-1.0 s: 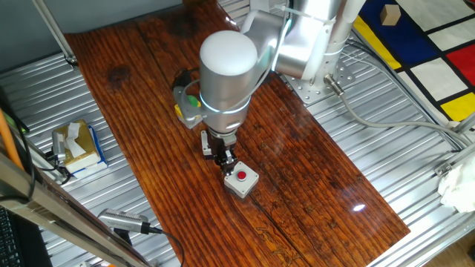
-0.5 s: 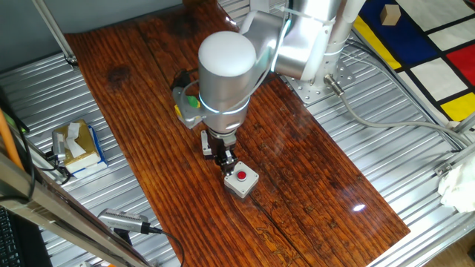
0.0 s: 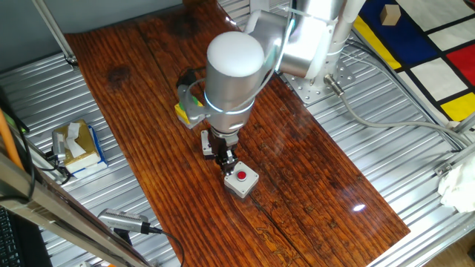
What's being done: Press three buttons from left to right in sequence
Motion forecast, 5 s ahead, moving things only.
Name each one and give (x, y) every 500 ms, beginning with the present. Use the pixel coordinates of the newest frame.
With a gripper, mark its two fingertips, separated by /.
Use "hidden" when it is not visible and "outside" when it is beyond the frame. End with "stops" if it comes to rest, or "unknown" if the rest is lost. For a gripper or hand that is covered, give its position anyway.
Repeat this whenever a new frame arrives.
gripper: (223, 170)/(216, 153) (224, 170)/(214, 154) (226, 169)/(214, 153) (226, 169)/(214, 154) (234, 165)/(223, 150) (238, 169)/(227, 153) (239, 174)/(228, 158) stops

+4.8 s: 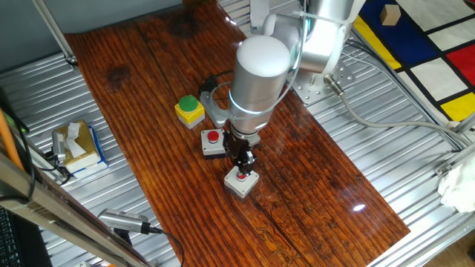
gripper: (241, 172)/(230, 156) (241, 172)/(230, 156) (241, 172)/(230, 156) (241, 173)/(230, 157) (241, 174)/(230, 158) (241, 174)/(230, 159) (240, 174)/(229, 158) (239, 169)/(228, 153) (238, 166)/(228, 151) (234, 164)/(227, 154) (227, 150)/(227, 150)

